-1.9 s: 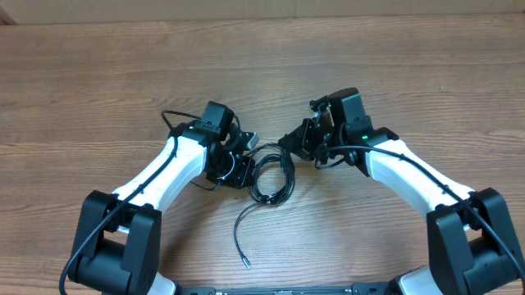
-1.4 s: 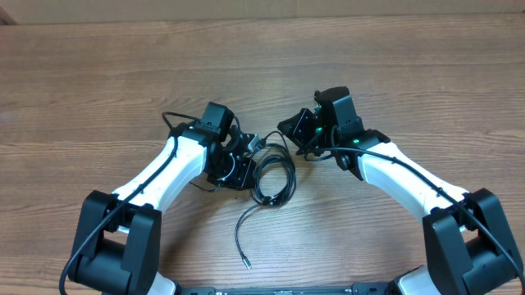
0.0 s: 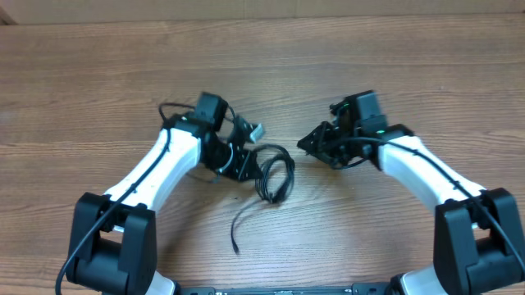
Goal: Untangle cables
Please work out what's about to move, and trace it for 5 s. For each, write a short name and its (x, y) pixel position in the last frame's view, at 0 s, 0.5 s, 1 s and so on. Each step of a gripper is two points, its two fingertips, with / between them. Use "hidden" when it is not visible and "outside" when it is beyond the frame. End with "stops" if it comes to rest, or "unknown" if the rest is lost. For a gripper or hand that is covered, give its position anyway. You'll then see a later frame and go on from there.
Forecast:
black cable bundle: (269, 176) (282, 161) (288, 156) (287, 154) (285, 154) (277, 154) (262, 149) (247, 144) (238, 143) (229, 141) (223, 138)
robot's left gripper: (260, 174)/(260, 174) (273, 156)/(273, 156) (280, 149)/(280, 149) (275, 151)/(285, 152) (276, 150)/(288, 152) (287, 152)/(288, 152) (277, 147)/(277, 147) (250, 126)/(250, 126) (244, 123)/(244, 123) (229, 115)/(229, 115) (223, 114)/(224, 114)
robot's right gripper: (301, 145)/(307, 149) (296, 141)/(314, 152) (287, 152)/(304, 157) (296, 153)/(296, 153) (296, 154)/(296, 154) (287, 160)/(287, 160) (289, 143)/(308, 157) (277, 158)/(294, 170) (251, 175)/(268, 180) (248, 184)/(267, 188) (244, 179)/(259, 182)

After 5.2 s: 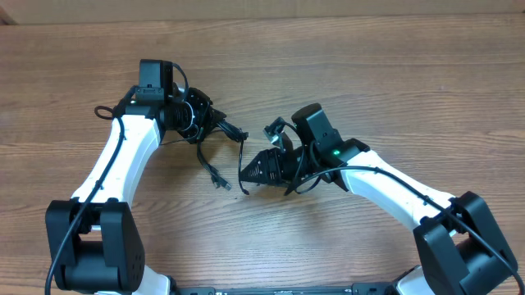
black cable bundle: (223, 138) (224, 138) (225, 139) (228, 141) (232, 142) (235, 142) (233, 140) (226, 141) (229, 156) (250, 162) (261, 165)
robot's left gripper: (224, 116)/(224, 116) (225, 116)/(225, 116) (226, 116)/(226, 116) (229, 117)/(229, 116) (237, 128)/(238, 128) (246, 134)/(246, 134) (249, 124)/(249, 124) (243, 128)/(243, 128) (250, 147)/(251, 147) (265, 166)/(287, 166) (246, 148)/(254, 147)
robot's right gripper: (242, 178)/(254, 180) (241, 177)/(246, 177) (240, 173)/(248, 173) (245, 171)/(245, 171) (266, 142)/(266, 142) (265, 123)/(265, 123) (255, 137)/(255, 137) (259, 153)/(268, 159) (294, 166)/(311, 174) (307, 166)/(326, 173) (316, 162)/(334, 170)

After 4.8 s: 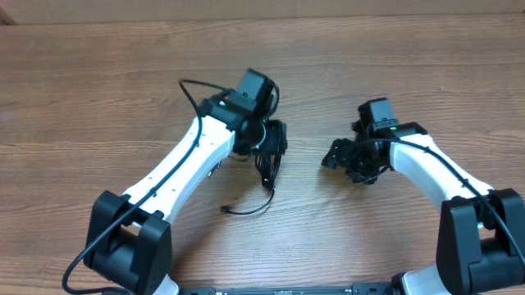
black cable bundle: (262, 166) (260, 164) (261, 164) (263, 165) (263, 163) (259, 162) (259, 163) (260, 163) (259, 162) (258, 157) (260, 155)
robot's left gripper: (262, 146)/(284, 145) (231, 147)/(238, 146) (231, 164)/(245, 161) (230, 165)/(246, 162) (240, 164)/(255, 160) (245, 166)/(257, 160) (245, 166)/(255, 160) (248, 170)/(257, 165) (255, 165)/(255, 164) (246, 145)/(246, 145) (239, 138)/(239, 138)
robot's right gripper: (325, 164)/(348, 174) (299, 154)/(310, 159) (272, 163)/(291, 165) (275, 159)/(285, 159) (277, 156)/(278, 156) (270, 152)/(270, 152) (270, 152)/(270, 152) (269, 152)/(269, 152) (270, 152)/(270, 152) (274, 163)/(274, 163) (286, 163)/(286, 163)

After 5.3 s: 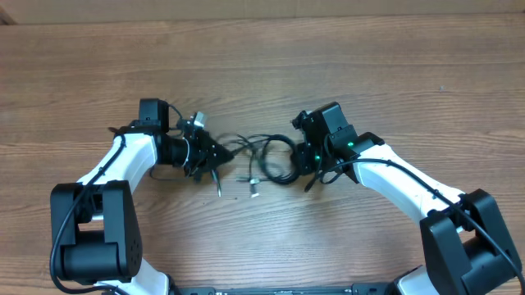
black cable bundle: (262, 158) (260, 158) (263, 157) (267, 157) (265, 155) (259, 153) (249, 157) (243, 160) (250, 157) (253, 157) (255, 156)
robot's left gripper: (230, 157)/(232, 156) (223, 169)/(233, 161) (260, 176)/(273, 167) (275, 164)/(276, 164) (261, 128)/(261, 128) (238, 142)/(239, 141) (207, 167)/(221, 161) (200, 139)/(220, 131) (215, 148)/(235, 136) (235, 164)/(254, 150) (242, 157)/(260, 143)
robot's right gripper: (295, 158)/(295, 158) (290, 157)/(290, 156) (287, 158)/(287, 158) (288, 160)/(288, 160) (289, 161)/(289, 161) (288, 161)/(288, 161) (277, 158)/(277, 158) (272, 143)/(272, 143) (275, 140)/(275, 140) stops

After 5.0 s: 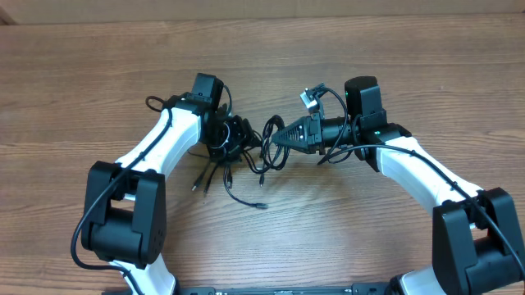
black cable bundle: (255, 156) (255, 156) (256, 156) (258, 155) (256, 153) (257, 156) (249, 159) (225, 151) (203, 155) (201, 158) (199, 161)
robot's left gripper: (242, 157)/(260, 143) (242, 154)/(256, 139) (248, 158)/(263, 144) (258, 161)/(262, 157) (251, 156)/(252, 156) (238, 147)/(238, 146) (223, 134)/(224, 133) (190, 125)/(190, 125) (169, 137)/(169, 137) (154, 164)/(166, 156) (190, 157)/(209, 151)
robot's right gripper: (275, 139)/(275, 139) (275, 139)/(275, 139) (275, 139)/(275, 139) (275, 139)/(275, 139) (275, 139)/(275, 139) (287, 145)/(289, 146) (292, 143)/(310, 153) (295, 151)/(313, 161) (282, 158)/(297, 165) stops

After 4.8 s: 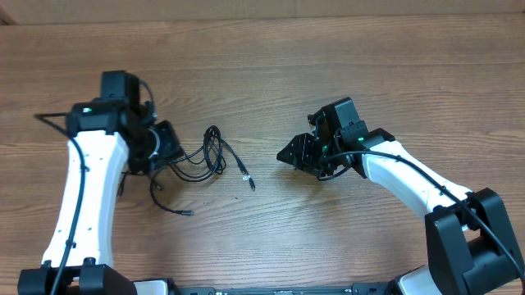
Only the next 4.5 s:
black cable bundle: (199, 161) (199, 161) (199, 161) (199, 161) (199, 161) (199, 162) (224, 159) (242, 157) (247, 161) (248, 164)
robot's left gripper: (168, 161)/(183, 153) (212, 154)/(231, 149) (217, 155)/(230, 150) (202, 145)/(215, 140) (202, 143)/(211, 140) (204, 154)/(204, 154) (244, 149)/(244, 149) (255, 149)/(256, 149) (262, 152)/(262, 152) (261, 154)/(261, 154)
robot's right gripper: (280, 158)/(294, 164) (281, 154)/(295, 160) (282, 155)/(295, 161) (282, 155)/(296, 161) (282, 157)/(296, 163) (283, 158)/(295, 163) (277, 141)/(283, 145) (270, 146)/(274, 151) (263, 143)/(269, 150) (269, 152)/(269, 152)

